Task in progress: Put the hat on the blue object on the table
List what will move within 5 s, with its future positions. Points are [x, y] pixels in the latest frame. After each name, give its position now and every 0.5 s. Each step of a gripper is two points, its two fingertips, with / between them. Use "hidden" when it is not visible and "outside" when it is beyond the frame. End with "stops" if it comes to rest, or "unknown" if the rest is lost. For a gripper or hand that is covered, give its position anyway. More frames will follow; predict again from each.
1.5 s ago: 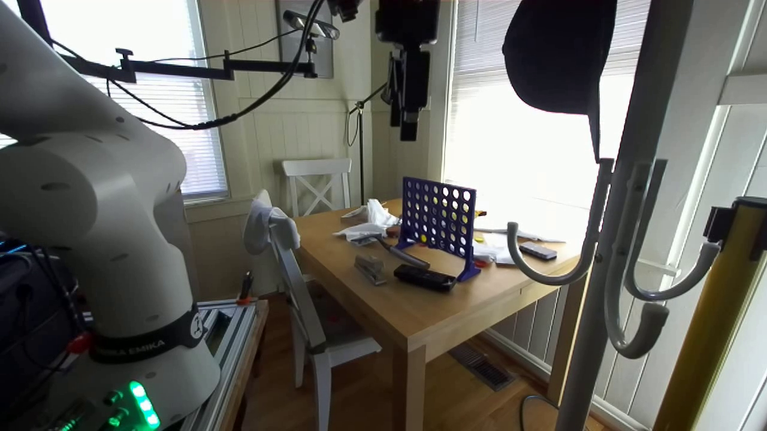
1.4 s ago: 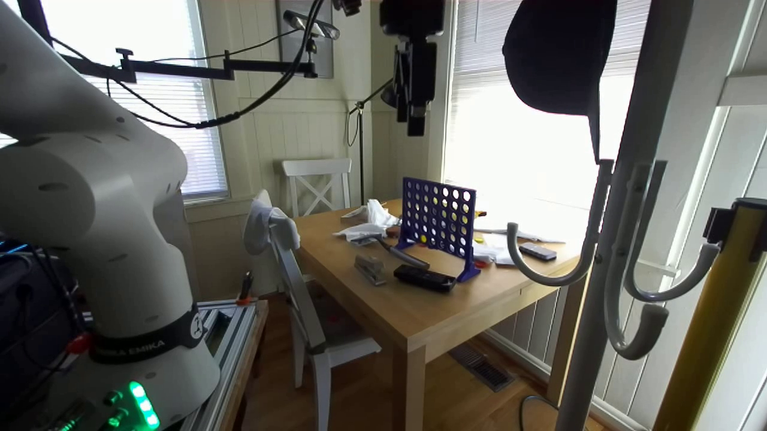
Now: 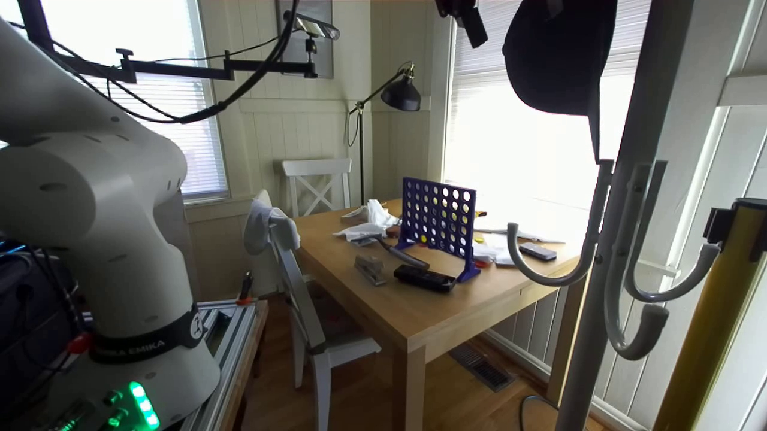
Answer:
black robot gripper: [479, 46]/[463, 26] [588, 18]/[526, 57] [640, 27]/[530, 74] [636, 45]/[529, 83] [641, 57]/[531, 90] [633, 63]/[526, 90] [623, 72]/[519, 89] [626, 84]/[533, 94] [615, 95]/[555, 97] [601, 93]/[576, 94] [597, 89]/[581, 90]

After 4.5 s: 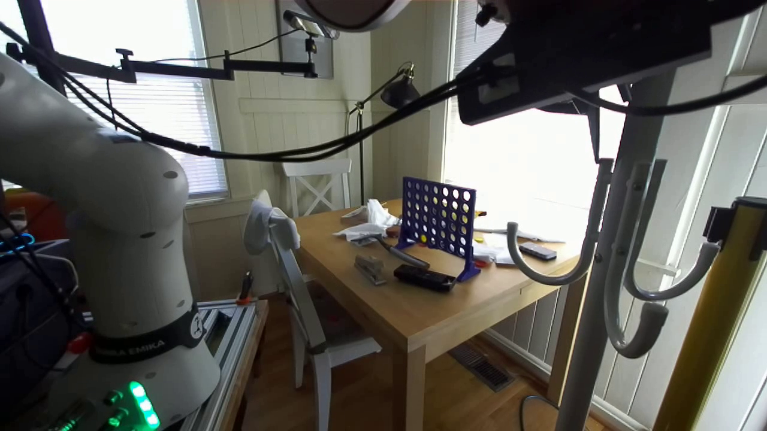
black baseball cap: [563, 53] [569, 51] [560, 33] [545, 11] [494, 6] [434, 10] [413, 30] [392, 50] [374, 74] [372, 114] [383, 142]
black robot gripper: [602, 93]/[575, 95] [598, 89]/[580, 91] [582, 55]/[568, 57] [566, 17]/[552, 19] outside outside outside outside [372, 88]/[366, 84] [370, 127]/[364, 123] [384, 156]/[378, 151]

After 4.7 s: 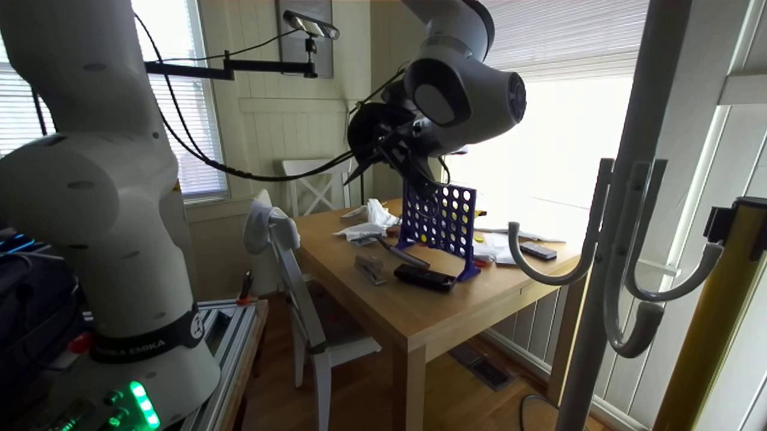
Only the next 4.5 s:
black baseball cap: [376, 134] [390, 150] [392, 159] [394, 168] [390, 180] [386, 193] [388, 213] stops
black robot gripper: [376, 147]/[370, 142] [391, 163]/[385, 158] [394, 172]/[388, 168] [397, 181]/[391, 177] [394, 192]/[387, 187] [390, 203]/[382, 197] [405, 210]/[381, 197] [427, 177]/[398, 157] [420, 149]/[390, 129] [415, 140]/[380, 122]

